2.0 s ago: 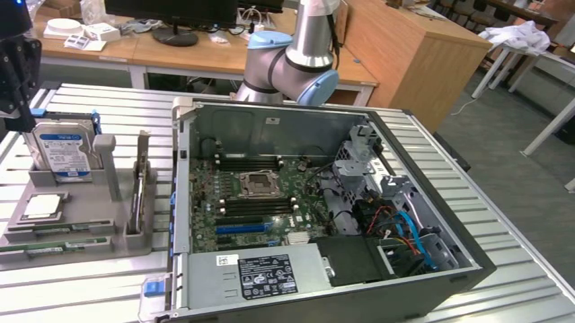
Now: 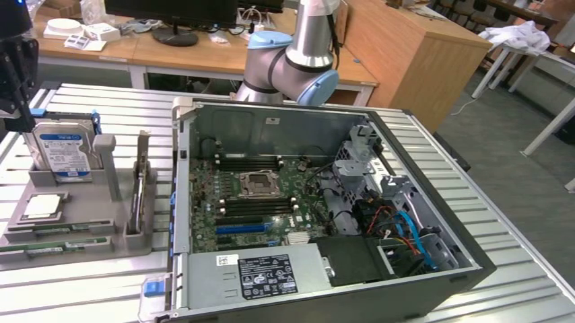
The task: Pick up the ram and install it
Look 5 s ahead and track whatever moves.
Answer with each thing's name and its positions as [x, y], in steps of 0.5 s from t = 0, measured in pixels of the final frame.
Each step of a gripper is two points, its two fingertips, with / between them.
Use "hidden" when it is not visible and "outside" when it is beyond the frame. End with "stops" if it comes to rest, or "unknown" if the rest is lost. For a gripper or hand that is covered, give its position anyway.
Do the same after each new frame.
black two-finger gripper: [20, 130]/[26, 118] [20, 130]/[27, 118] [22, 131]/[28, 118] [23, 131]/[29, 118] [23, 131]/[30, 119] [22, 133]/[30, 120] [21, 134]/[30, 122] [20, 135]/[30, 123] [21, 138]/[31, 126] [22, 141]/[32, 129] [23, 143]/[33, 131]

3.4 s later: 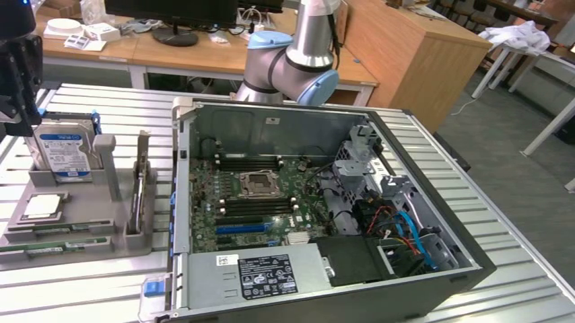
black two-finger gripper: [20, 135]/[30, 123] [21, 137]/[31, 125] [22, 140]/[32, 128] [23, 143]/[33, 131] [24, 146]/[34, 133] [25, 149]/[35, 136] [26, 152]/[35, 139] [28, 155]/[37, 142] [29, 158]/[38, 146] [31, 162]/[40, 150] [33, 166]/[42, 154]

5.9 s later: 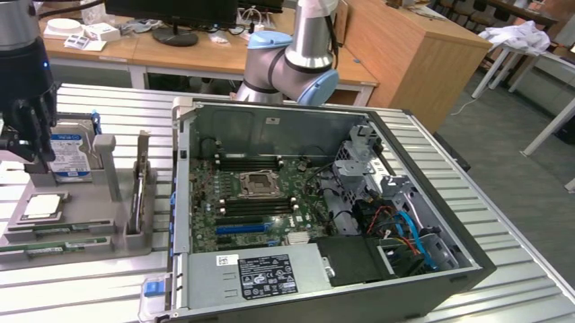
black two-finger gripper: [36, 172]/[44, 160] [37, 174]/[45, 162] [37, 175]/[45, 162] [37, 175]/[45, 162] [37, 175]/[45, 163] [37, 176]/[45, 163] [36, 178]/[44, 166] [34, 181]/[43, 168] [33, 184]/[42, 170] [32, 186]/[41, 173] [30, 189]/[40, 175]

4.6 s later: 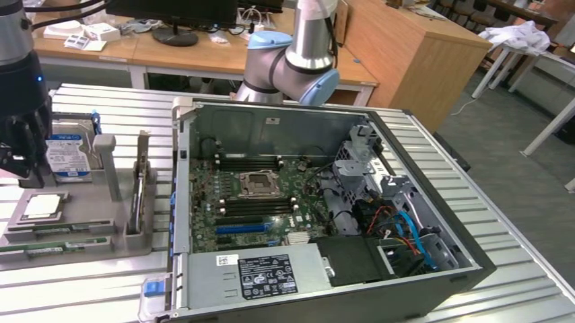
black two-finger gripper: [31, 187]/[40, 173] [30, 189]/[39, 176] [29, 192]/[39, 179] [31, 195]/[40, 181] [32, 197]/[41, 183] [33, 200]/[42, 186] [34, 202]/[43, 188] [35, 204]/[44, 190] [36, 206]/[45, 192] [37, 209]/[46, 194] [39, 211]/[47, 196]

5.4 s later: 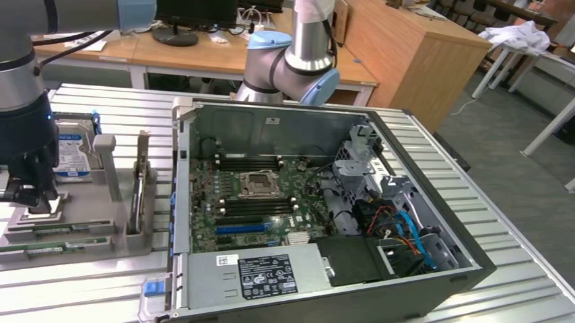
black two-finger gripper: [40, 213]/[48, 198] [40, 215]/[48, 200] [41, 217]/[49, 202] [42, 219]/[50, 204] [43, 220]/[51, 206] [43, 221]/[51, 207] [44, 222]/[51, 208] [44, 223]/[51, 210] [43, 225]/[51, 211] stops

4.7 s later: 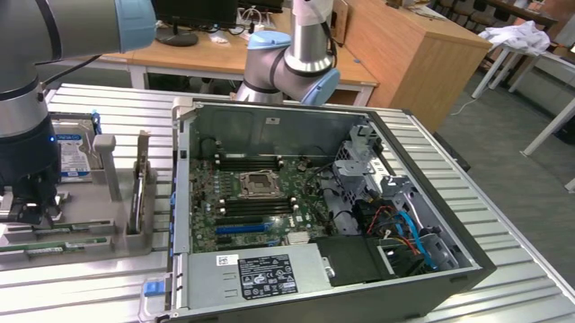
black two-finger gripper: [42, 227]/[50, 213] [42, 229]/[50, 215] [43, 231]/[51, 216] [43, 232]/[51, 218] [44, 234]/[52, 220] [45, 236]/[53, 221] [47, 237]/[54, 223] stops

